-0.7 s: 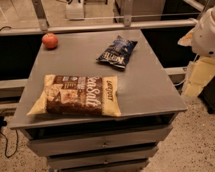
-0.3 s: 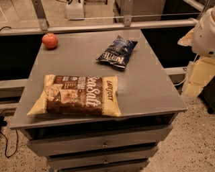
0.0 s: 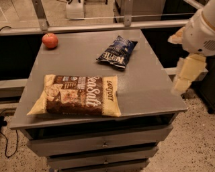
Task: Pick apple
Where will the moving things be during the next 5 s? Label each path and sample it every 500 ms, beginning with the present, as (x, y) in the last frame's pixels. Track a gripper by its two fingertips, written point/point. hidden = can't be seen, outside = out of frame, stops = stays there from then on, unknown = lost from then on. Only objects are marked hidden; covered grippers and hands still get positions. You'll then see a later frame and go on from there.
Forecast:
robot gripper: (176, 93)/(169, 40) (140, 76)/(135, 31) (119, 68)/(117, 26) (106, 64)/(106, 24) (93, 61)/(95, 21) (77, 56)/(83, 22) (65, 53)/(74, 24) (54, 52)/(67, 27) (44, 50)/(59, 30) (43, 46)/(53, 33) (44, 42)/(51, 32)

